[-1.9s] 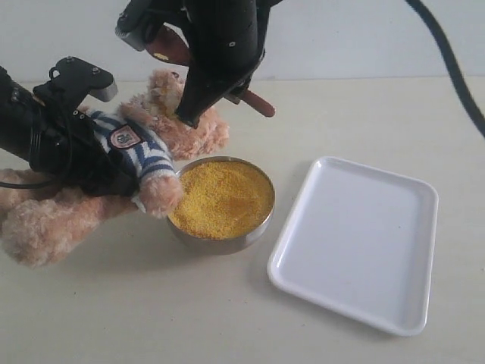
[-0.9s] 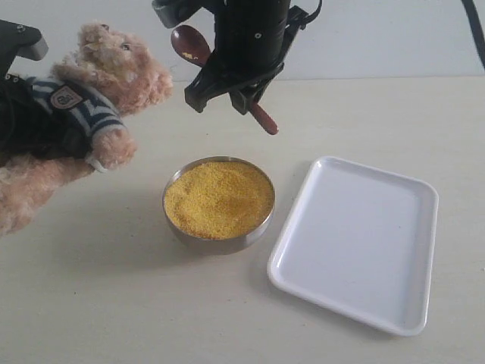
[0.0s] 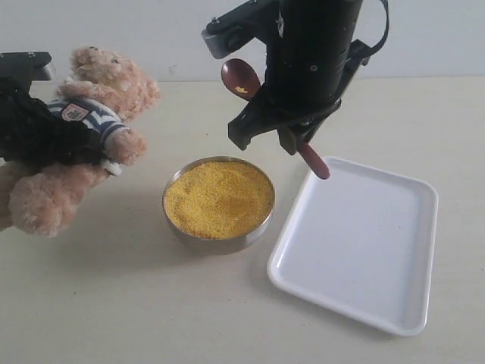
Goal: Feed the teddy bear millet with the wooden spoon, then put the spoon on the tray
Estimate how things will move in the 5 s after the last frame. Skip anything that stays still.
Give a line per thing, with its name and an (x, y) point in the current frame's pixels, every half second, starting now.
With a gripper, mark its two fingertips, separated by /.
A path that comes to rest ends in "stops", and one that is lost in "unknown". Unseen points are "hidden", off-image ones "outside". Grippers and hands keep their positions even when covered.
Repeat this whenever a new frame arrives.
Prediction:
teddy bear in striped shirt: (74, 141) (73, 153) (74, 167) (80, 179) (83, 183) stops
wooden spoon: (271, 115) (302, 139) (314, 162) (311, 161) (312, 162) (301, 157) (280, 137) (268, 146) (276, 133) (265, 172) (265, 181)
left gripper: (100, 153)/(87, 121) (99, 164)/(86, 132) (102, 178)/(89, 145) (113, 190)/(100, 156) (117, 194)/(103, 160) stops
right gripper: (292, 154)/(305, 143) (321, 180)/(335, 168) (331, 203)/(346, 191) (327, 202)/(342, 190) (328, 203)/(343, 192) (318, 196)/(332, 185) (305, 166)/(314, 154) (299, 158)/(304, 143) (308, 133)/(309, 118) (296, 165)/(293, 150) (296, 175)/(294, 160)

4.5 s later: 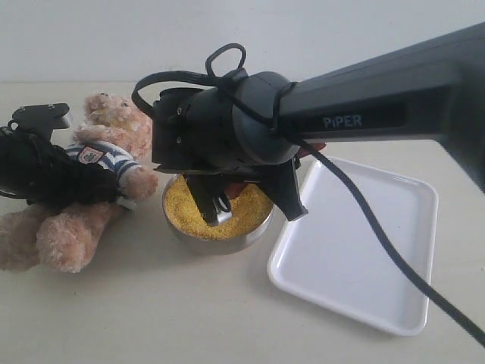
teddy bear in striped shirt: (83, 184) (83, 184) (83, 184) (83, 184) (83, 183) (83, 183) (83, 182) (83, 182) (82, 181) (81, 176) (78, 165)
wooden spoon: (265, 172) (265, 181) (266, 188) (267, 191) (267, 188) (272, 182) (277, 176) (281, 171) (280, 172) (276, 184) (280, 178)
left gripper: (117, 194)/(103, 161) (117, 194)/(103, 161) (117, 194)/(103, 161) (117, 194)/(103, 161) (117, 194)/(103, 160) (117, 193)/(103, 160) (117, 193)/(103, 159) (117, 193)/(103, 159) (117, 192)/(103, 158) (116, 186)/(101, 153) (112, 177)/(95, 142)
right gripper: (296, 165)/(293, 150) (296, 175)/(294, 160) (297, 185)/(296, 169) (299, 190)/(297, 173) (299, 188)/(297, 172) (303, 182)/(302, 166) (310, 175)/(308, 159) (315, 168)/(313, 153) (314, 172)/(313, 156) (311, 191)/(313, 174) (318, 187)/(322, 169)

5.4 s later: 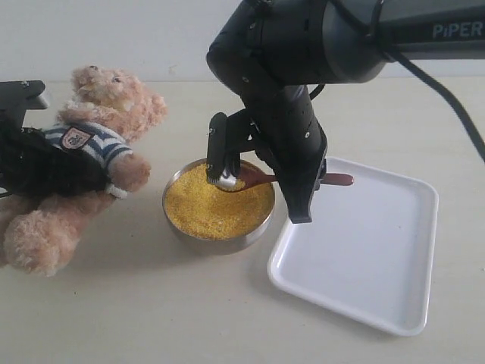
teddy bear in striped shirt: (76, 168) (88, 180) (94, 188) (95, 189) (95, 189) (98, 191) (102, 192) (107, 194) (109, 190) stops
wooden spoon: (280, 178) (278, 169) (278, 168) (272, 159) (267, 150) (263, 143) (260, 137) (257, 132) (250, 116) (249, 113) (243, 122)
left gripper: (105, 182)/(89, 144) (117, 194)/(102, 152) (123, 206)/(108, 163) (124, 207)/(109, 164) (125, 208)/(110, 164) (127, 210)/(112, 166) (131, 212)/(116, 167) (134, 213)/(120, 169) (137, 210)/(122, 166) stops
right gripper: (318, 188)/(322, 171) (318, 180)/(324, 162) (318, 178)/(324, 162) (313, 170)/(319, 153) (308, 161)/(314, 145) (304, 155)/(310, 139) (301, 151)/(307, 135) (298, 146)/(304, 131) (289, 134)/(296, 118) (287, 131)/(294, 115) (280, 142)/(287, 126)

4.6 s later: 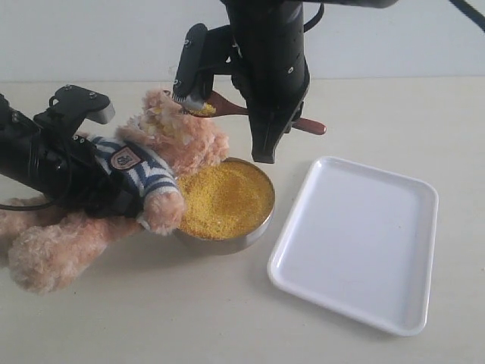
wooden spoon: (249, 113) (242, 125) (233, 135) (217, 103) (197, 104) (193, 103) (202, 101) (197, 99) (196, 92) (196, 83) (193, 76)
right gripper: (287, 131)/(294, 115) (278, 144)/(285, 129) (266, 158)/(275, 143) (251, 132)/(261, 116) (229, 133)/(238, 117) (223, 128)/(231, 113) (231, 121)/(237, 105) (227, 117)/(231, 101) (227, 106)/(230, 90) (227, 97)/(230, 80) (225, 88)/(228, 71)

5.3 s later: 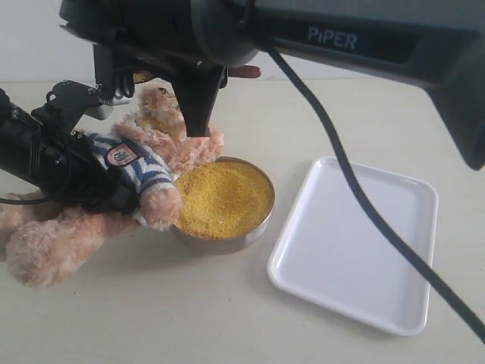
teddy bear in striped shirt: (106, 186) (106, 186) (106, 186) (106, 185) (105, 184) (99, 179) (88, 173) (77, 167) (76, 174) (78, 181) (78, 182)
wooden spoon: (189, 73) (192, 67) (192, 65) (199, 62) (207, 59) (227, 74) (282, 133) (336, 191) (360, 210) (368, 216) (358, 220)
left gripper: (134, 206)/(118, 162) (134, 206)/(118, 162) (134, 206)/(118, 162) (134, 205)/(117, 162) (134, 203)/(117, 161) (127, 198)/(110, 156) (113, 191)/(98, 150) (100, 183)/(86, 145) (103, 188)/(90, 151) (109, 193)/(95, 158) (110, 195)/(96, 159)
right gripper: (222, 84)/(225, 67) (224, 78)/(227, 60) (224, 77)/(227, 59) (232, 84)/(238, 67) (239, 90)/(249, 75) (257, 108)/(268, 94) (308, 167)/(320, 153) (358, 225)/(372, 213) (377, 242)/(391, 233) (378, 248)/(393, 241) (365, 249)/(381, 243)

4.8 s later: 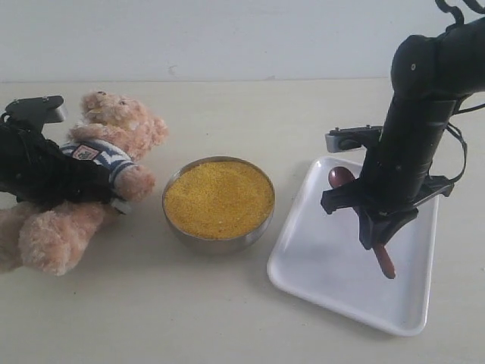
teddy bear in striped shirt: (78, 182) (79, 182) (79, 183) (84, 190) (83, 195) (77, 197) stops
wooden spoon: (360, 218) (353, 224) (349, 226) stops
left gripper: (110, 195)/(95, 159) (112, 194)/(97, 159) (113, 195)/(98, 160) (121, 201)/(106, 166) (117, 192)/(103, 162) (104, 174)/(93, 152) (83, 157)/(80, 143) outside outside outside outside
right gripper: (368, 249)/(382, 243) (360, 249)/(380, 244) (353, 248)/(387, 241) (353, 236)/(394, 227) (358, 221)/(396, 212) (366, 208)/(399, 200) (386, 192)/(409, 183) (442, 172)/(457, 167) (470, 166)/(483, 164) (469, 171)/(483, 170) (469, 171)/(483, 169)

